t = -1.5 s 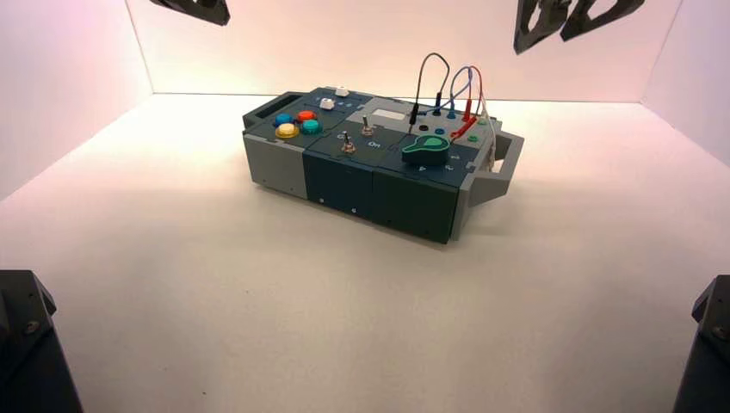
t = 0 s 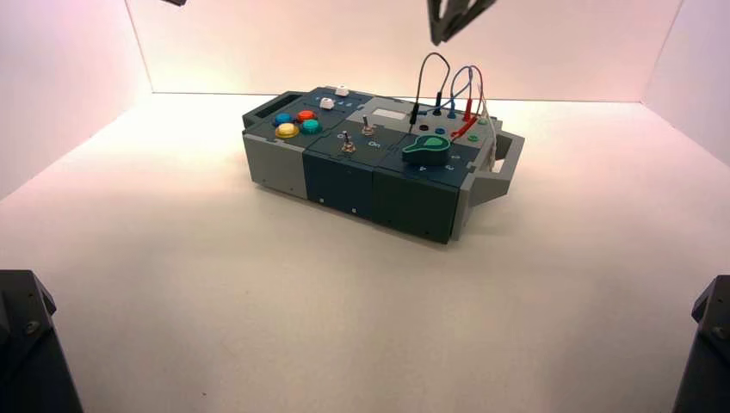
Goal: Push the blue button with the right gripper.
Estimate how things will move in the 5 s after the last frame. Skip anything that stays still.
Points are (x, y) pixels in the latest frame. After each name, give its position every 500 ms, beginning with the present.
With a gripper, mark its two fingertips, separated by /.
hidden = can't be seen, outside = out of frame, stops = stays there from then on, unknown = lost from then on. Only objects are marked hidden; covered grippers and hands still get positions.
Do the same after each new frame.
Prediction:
right gripper: (436, 46)/(445, 42) (403, 46)/(406, 46) (359, 65)/(362, 65) (320, 83)/(323, 83) (298, 92)/(302, 92) (285, 98)/(289, 98) (282, 106)/(286, 106) (282, 115)/(286, 115) (295, 104)/(299, 104) (312, 88)/(316, 88) (325, 75)/(328, 75)

